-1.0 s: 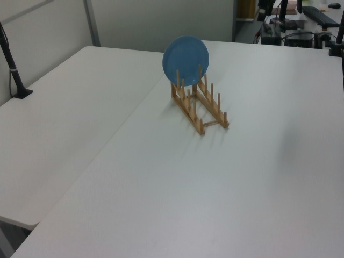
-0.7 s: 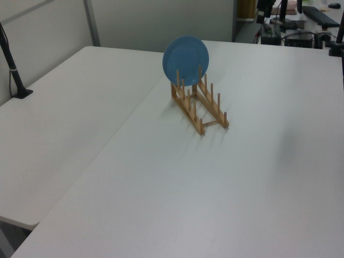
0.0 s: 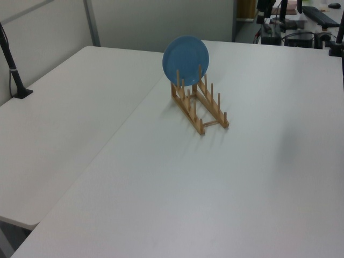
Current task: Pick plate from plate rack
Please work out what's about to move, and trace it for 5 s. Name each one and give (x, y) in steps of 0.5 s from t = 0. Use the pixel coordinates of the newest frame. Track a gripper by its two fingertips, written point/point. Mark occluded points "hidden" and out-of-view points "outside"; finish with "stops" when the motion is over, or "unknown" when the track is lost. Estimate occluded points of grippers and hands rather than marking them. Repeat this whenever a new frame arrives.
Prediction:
blue plate: (186, 61) (186, 61) (186, 61) (186, 61) (186, 61) (186, 61) (183, 55) (190, 43) (231, 49) (255, 88) (258, 103)
gripper: (267, 18)/(260, 23) (266, 17)/(262, 24) (256, 21)/(256, 29) (230, 27)/(226, 36) (212, 41)/(203, 50) (204, 49)/(199, 53) (201, 49)/(200, 50) (207, 35)/(206, 35) (249, 37)/(249, 38) (269, 76)/(269, 76) (268, 95)/(267, 95)

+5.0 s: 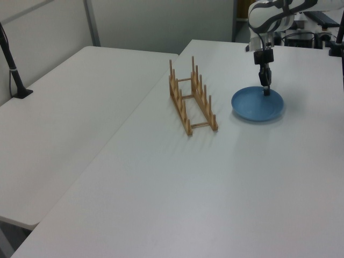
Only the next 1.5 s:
gripper: (268, 95)/(267, 95) (266, 83)/(262, 85) (267, 36)/(258, 38) (275, 28)/(262, 33)

